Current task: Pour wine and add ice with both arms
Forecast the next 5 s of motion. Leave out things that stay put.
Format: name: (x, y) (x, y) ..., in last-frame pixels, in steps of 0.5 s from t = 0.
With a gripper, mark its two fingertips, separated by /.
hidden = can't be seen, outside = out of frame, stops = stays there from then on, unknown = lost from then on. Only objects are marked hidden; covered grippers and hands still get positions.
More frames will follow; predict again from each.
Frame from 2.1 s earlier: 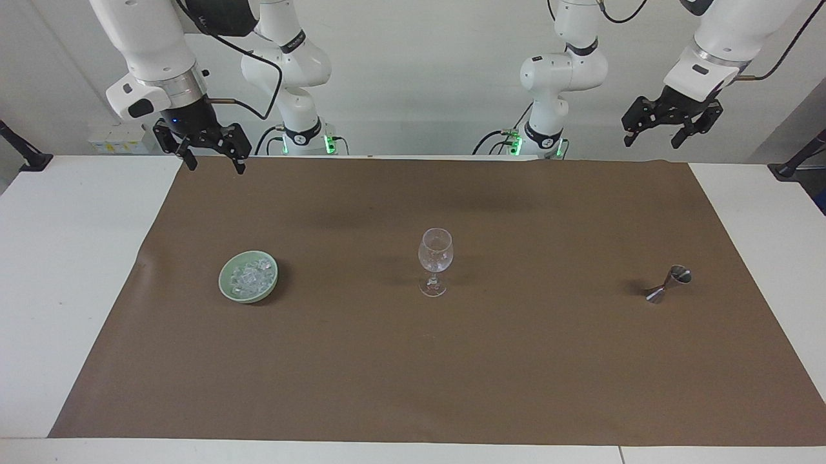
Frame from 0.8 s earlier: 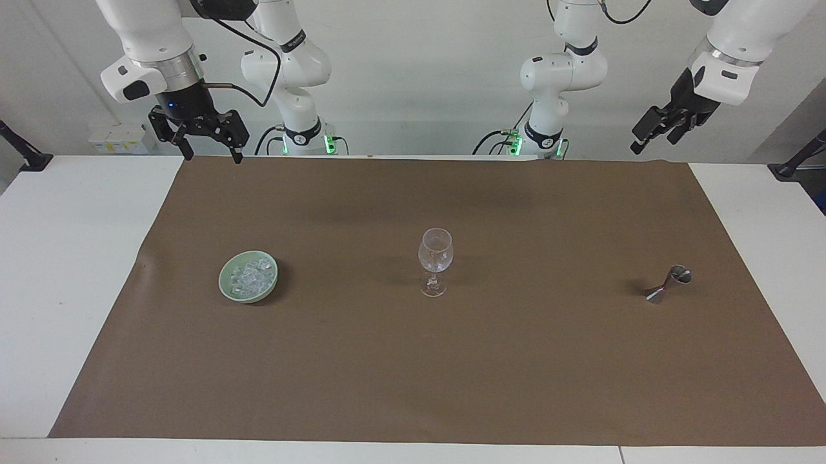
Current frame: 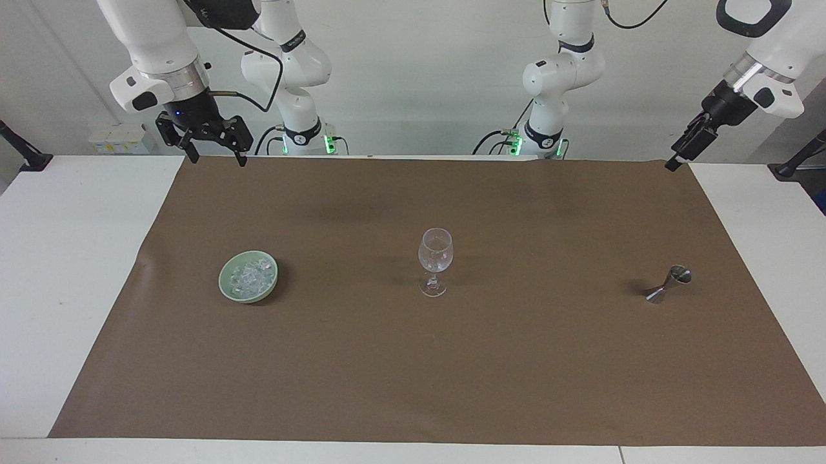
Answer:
robot's left gripper: (672, 170)/(675, 153) (686, 183)/(675, 164) (701, 199)/(680, 179) (718, 213)/(688, 193) (720, 225)/(685, 205) (723, 234)/(684, 214) (713, 252)/(676, 230) (705, 264)/(669, 243) (703, 270)/(667, 248) (694, 278)/(658, 257) (686, 284)/(652, 264)

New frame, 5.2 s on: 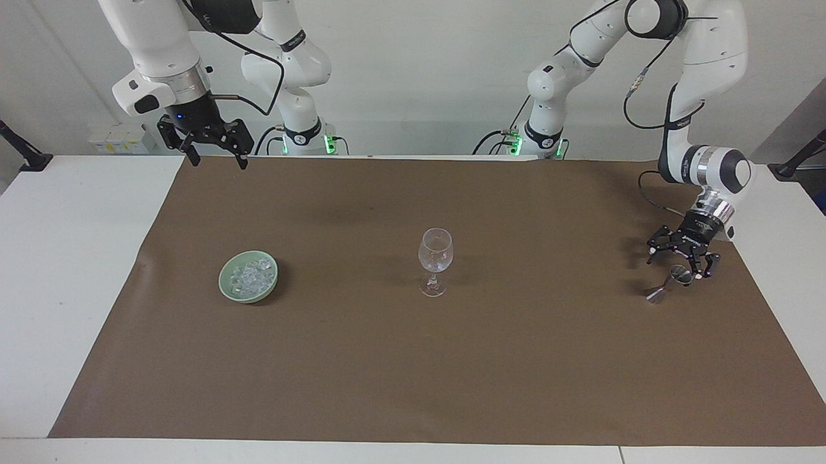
robot's left gripper: (686, 286)/(651, 266) (686, 288)/(651, 268) (682, 291)/(647, 271) (682, 293)/(648, 275) (678, 295)/(647, 279) (678, 295)/(650, 281) (677, 295)/(652, 283) (674, 295)/(655, 285) stops

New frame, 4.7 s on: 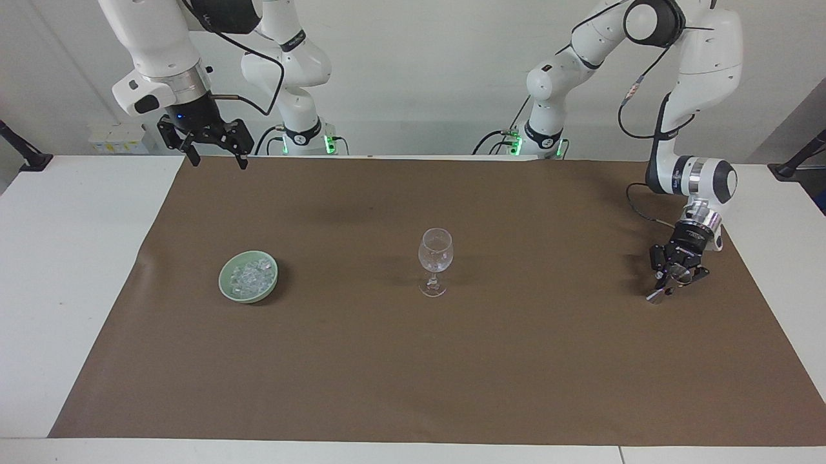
metal jigger: (667, 285) (666, 285) (666, 285) (657, 286) (612, 276) (560, 261) (525, 248) (489, 239) (481, 240) (474, 243) (470, 244)
robot's left gripper: (669, 293)/(660, 288) (669, 293)/(660, 288) (669, 294)/(661, 289) (661, 295)/(652, 290) (633, 293)/(623, 288) (564, 272)/(555, 268) (518, 255)/(510, 251) (493, 247)/(485, 243) (485, 251)/(478, 248) (477, 252)/(471, 249) (473, 252)/(468, 249)

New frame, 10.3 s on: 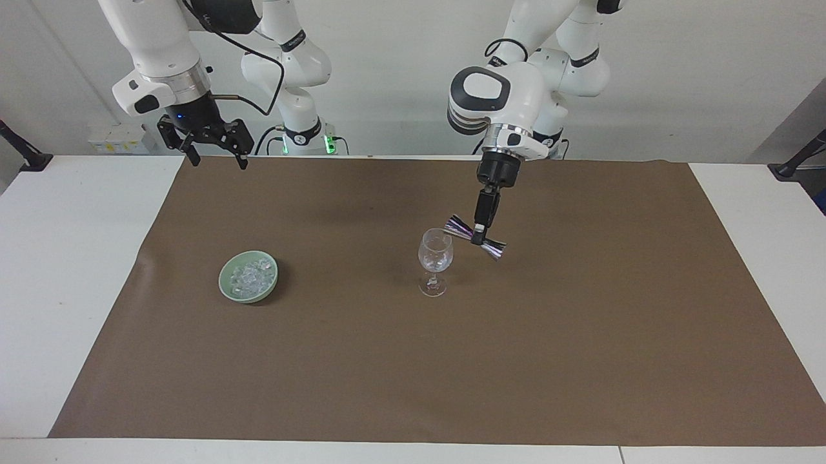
metal jigger: (475, 237) (548, 241) (613, 235) (647, 234) (658, 242) (666, 255) (675, 270) (676, 283) stops
clear ice cube: (246, 276) (246, 276) (246, 276) (246, 276) (246, 276) (246, 276) (246, 276) (246, 276) (245, 272) (250, 254) (301, 233)
robot's left gripper: (477, 244)/(477, 245) (549, 248)/(545, 248) (626, 240)/(618, 241) (658, 241)/(647, 240) (663, 252)/(653, 251) (671, 264)/(661, 263) (680, 280)/(670, 278) (678, 291)/(668, 289) stops
robot's right gripper: (198, 163)/(243, 166) (198, 163)/(243, 166) (207, 181)/(252, 180) (219, 228)/(262, 222) (226, 276)/(264, 261) (232, 281)/(254, 269) (235, 283)/(255, 272) (241, 282)/(251, 276) (239, 280)/(250, 275) (241, 253)/(253, 249) (294, 232)/(307, 230)

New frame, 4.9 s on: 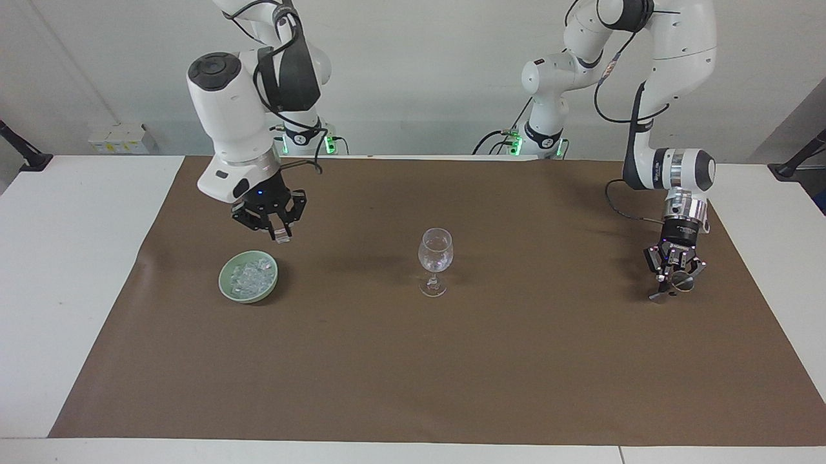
clear ice cube: (281, 236) (360, 226) (424, 228) (439, 228) (440, 235) (438, 242) (436, 259) stops
robot's left gripper: (674, 295)/(665, 292) (673, 295)/(665, 292) (673, 295)/(665, 292) (674, 295)/(665, 292) (674, 294)/(664, 291) (677, 294)/(658, 289) (688, 292)/(650, 281) (695, 291)/(657, 280) (707, 286)/(667, 275) (715, 280)/(671, 271) (740, 262)/(685, 252)
robot's right gripper: (276, 237)/(288, 234) (353, 227)/(365, 225) (418, 230)/(430, 228) (434, 230)/(446, 227) (436, 236)/(447, 234) (431, 238)/(448, 235) (416, 238)/(456, 230) (366, 251)/(408, 248) (308, 236)/(352, 239) (239, 215)/(283, 220) (196, 177)/(242, 183)

